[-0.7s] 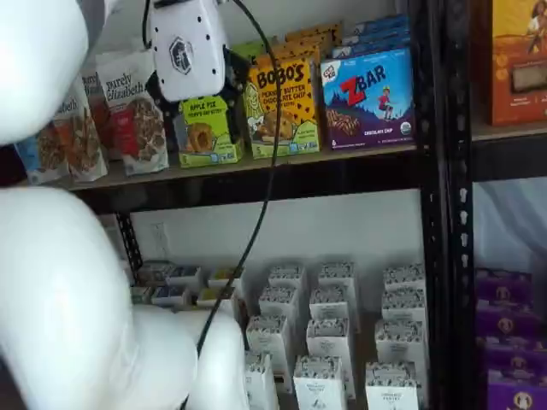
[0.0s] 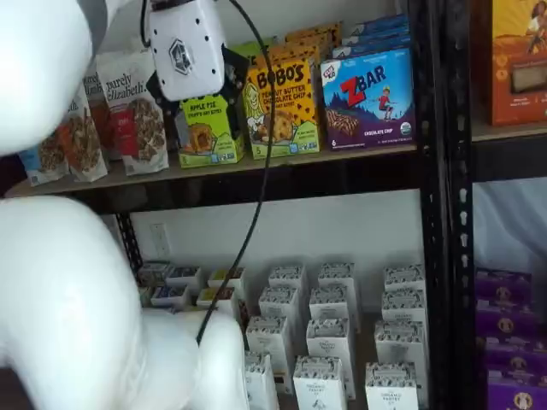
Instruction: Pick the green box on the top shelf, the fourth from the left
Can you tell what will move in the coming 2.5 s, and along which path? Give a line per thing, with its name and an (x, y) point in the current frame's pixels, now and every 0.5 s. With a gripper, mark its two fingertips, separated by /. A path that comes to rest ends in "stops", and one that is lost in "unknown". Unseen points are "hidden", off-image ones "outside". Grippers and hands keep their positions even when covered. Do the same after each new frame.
white gripper with black fingers: (176, 151)/(236, 139) (185, 143)/(238, 130) (185, 136)/(233, 124) (184, 128)/(229, 117) (182, 117)/(226, 108) (181, 110)/(224, 102)

